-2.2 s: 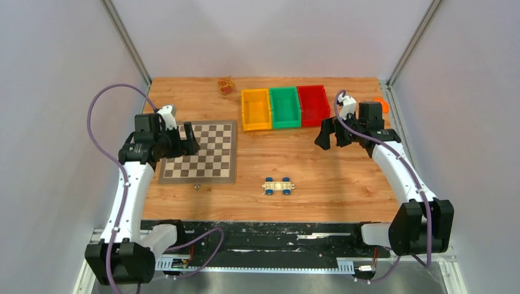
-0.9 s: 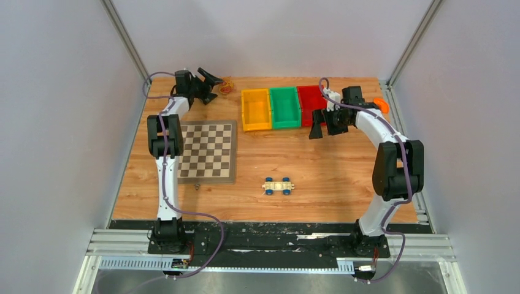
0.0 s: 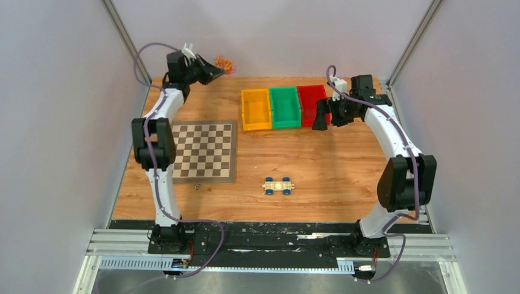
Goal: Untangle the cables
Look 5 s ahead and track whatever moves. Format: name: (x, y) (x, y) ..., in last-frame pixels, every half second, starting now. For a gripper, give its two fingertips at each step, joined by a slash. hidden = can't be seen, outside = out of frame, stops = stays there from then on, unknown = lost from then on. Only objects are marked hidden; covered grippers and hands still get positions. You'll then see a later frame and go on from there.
yellow cable: (223, 64) (269, 117) (291, 155) (299, 152) (303, 143) (302, 147) (298, 152) (282, 147) (253, 149) (252, 159) (274, 137)
red cable: (224, 65) (268, 119) (290, 156) (302, 152) (314, 140) (312, 141) (302, 148) (285, 145) (256, 147) (256, 162) (275, 138)
orange cable: (223, 64) (268, 118) (290, 155) (301, 151) (312, 141) (310, 142) (301, 148) (281, 146) (251, 147) (253, 159) (273, 135)
robot's left gripper: (226, 71)/(226, 71) (260, 128)/(260, 128) (282, 163)/(282, 163) (287, 158)/(287, 158) (252, 147)/(252, 147) (255, 139)/(262, 158) (302, 146)/(304, 154) (258, 138)/(258, 138) (223, 142)/(223, 142) (246, 147)/(246, 147) (273, 122)/(273, 122)
robot's right gripper: (313, 128)/(330, 123) (314, 137)/(322, 126) (311, 152)/(313, 143) (297, 160)/(299, 155) (331, 135)/(332, 135) (326, 138)/(326, 138) (309, 149)/(309, 148) (336, 135)/(336, 135) (378, 123)/(378, 123) (330, 138)/(343, 125) (293, 144)/(300, 125)

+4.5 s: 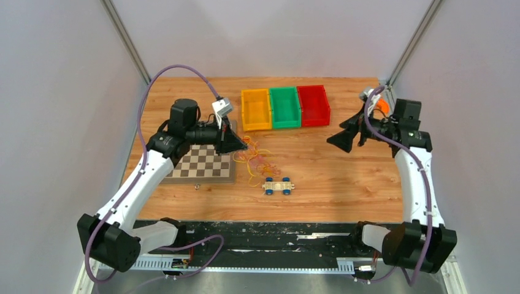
yellow cable: (255, 159) (276, 136) (276, 123) (261, 121) (239, 133) (236, 147) (251, 151) (269, 148) (273, 145) (273, 142) (275, 141)
red cable: (259, 162) (276, 136) (281, 124) (285, 123) (299, 133) (317, 149) (331, 160) stops
orange cable: (256, 159) (274, 134) (276, 122) (256, 122) (230, 133) (233, 145) (254, 149) (273, 147) (279, 143) (281, 141) (285, 143)
robot's left gripper: (247, 146)/(247, 146) (273, 121)/(273, 121) (276, 113)/(276, 113) (237, 111)/(237, 111) (209, 136)/(209, 136) (190, 141)/(190, 141) (239, 130)/(239, 130) (269, 132)/(269, 132) (268, 128)/(269, 129) (254, 128)/(262, 136) (271, 138)/(271, 138)
robot's right gripper: (327, 139)/(339, 126) (292, 144)/(299, 124) (294, 138)/(294, 138) (333, 133)/(333, 133) (364, 131)/(364, 131) (389, 141)/(389, 141) (330, 147)/(343, 135) (282, 142)/(287, 124) (275, 134)/(275, 133) (280, 133)/(280, 133) (288, 128)/(288, 127)

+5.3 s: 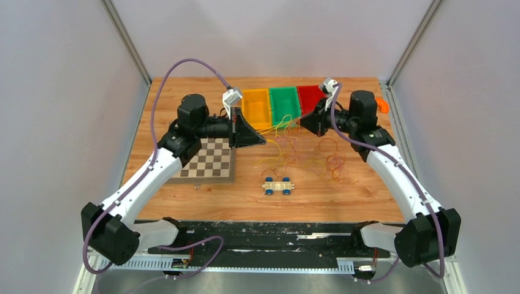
yellow cable: (279, 137) (269, 125) (241, 101) (235, 103) (258, 122) (268, 133) (270, 135) (273, 132) (275, 131) (277, 134) (281, 130)
orange cable: (285, 153) (302, 153) (301, 159) (280, 178) (272, 184) stops
robot's left gripper: (265, 140)/(265, 140) (241, 128)/(241, 128) (223, 91)/(223, 91) (220, 57)/(220, 57) (256, 94)/(256, 94) (277, 116)/(277, 116) (275, 116)/(275, 116) (247, 134)/(254, 140) (241, 112)/(250, 136) (283, 130)/(285, 141) (258, 171)/(260, 174)
robot's right gripper: (298, 121)/(298, 121) (332, 119)/(332, 119) (349, 133)/(351, 133) (338, 152)/(352, 147) (297, 128)/(302, 107) (272, 128)/(274, 117) (281, 125)/(282, 123) (287, 109)/(287, 109) (284, 100)/(284, 100) (277, 100)/(277, 100) (295, 64)/(295, 64)

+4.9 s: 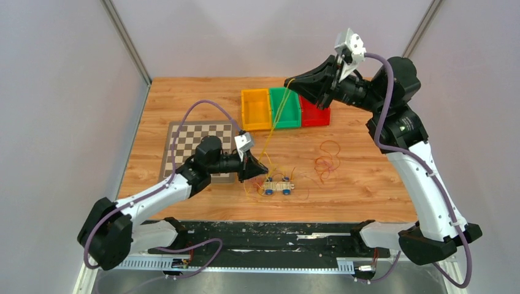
yellow cable: (272, 137) (307, 108) (310, 102) (309, 85) (332, 83) (322, 120) (315, 142) (312, 121) (314, 109) (312, 136) (300, 156)
orange cable: (272, 184) (272, 181) (272, 180) (272, 180) (271, 180) (269, 179) (268, 179) (267, 179) (266, 179) (266, 177) (266, 171)
robot's left gripper: (267, 170)/(268, 170) (246, 177)/(248, 179) (241, 165)/(251, 180) (286, 139)/(291, 159) (261, 173)/(266, 179) (257, 171)/(259, 173) (253, 164)/(259, 177) (263, 159)/(270, 169) (269, 163)/(272, 167) (271, 162)/(271, 162) (278, 136)/(278, 136)
robot's right gripper: (286, 82)/(286, 81) (316, 41)/(317, 41) (332, 21)/(332, 20) (324, 16)/(324, 16) outside (347, 30)/(348, 29) (324, 110)/(324, 109) (339, 58)/(339, 57) (347, 37)/(347, 37) (340, 78)/(341, 77) (300, 128)/(300, 128)

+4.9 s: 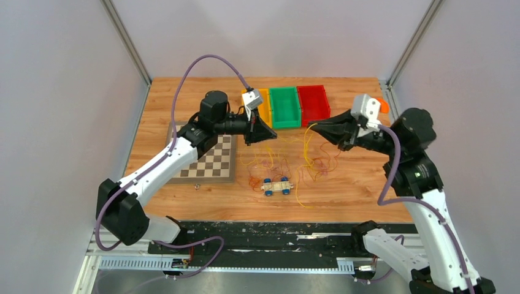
yellow cable: (301, 155) (289, 159) (282, 163) (278, 182) (278, 181) (281, 150) (284, 120) (279, 103) (287, 101) (288, 105) (245, 79)
robot's left gripper: (277, 136)/(277, 136) (279, 135)/(279, 135) (283, 135)/(283, 135) (283, 137)/(283, 137) (263, 112)/(263, 112) (256, 113)/(256, 114) (268, 119)/(270, 139) (284, 107)/(288, 124) (283, 110)/(283, 110) (274, 62)/(274, 62) (259, 8)/(259, 8)
robot's right gripper: (306, 126)/(306, 125) (288, 141)/(288, 140) (283, 139)/(284, 136) (284, 138)/(287, 130) (293, 146)/(293, 146) (288, 113)/(289, 112) (279, 69)/(279, 68) (278, 62)/(278, 61) (313, 58)/(313, 58) (295, 131)/(297, 129) (297, 146)/(309, 127)

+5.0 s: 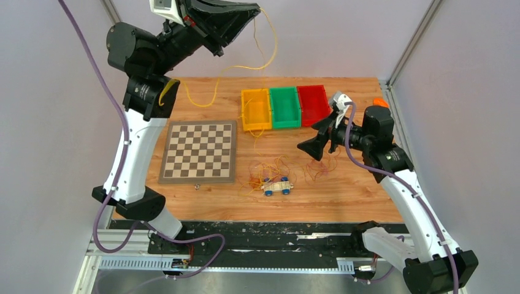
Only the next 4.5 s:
yellow cable: (240, 75) (255, 38) (257, 41) (254, 70) (254, 89) (254, 103) (255, 115) stops
robot's left gripper: (257, 4)/(257, 4) outside outside (249, 43)/(249, 43) (243, 43)/(243, 43) (252, 57)/(252, 57) (254, 96)/(254, 96) (258, 103)/(258, 103) (251, 88)/(266, 96) (250, 138)/(254, 152)
robot's right gripper: (297, 145)/(310, 127) (302, 148)/(316, 132) (303, 149)/(318, 133) (299, 143)/(313, 128) (295, 130)/(309, 117) (295, 128)/(309, 116) (297, 130)/(312, 118) (298, 130)/(313, 118) (300, 128)/(315, 115) (302, 144)/(316, 130)

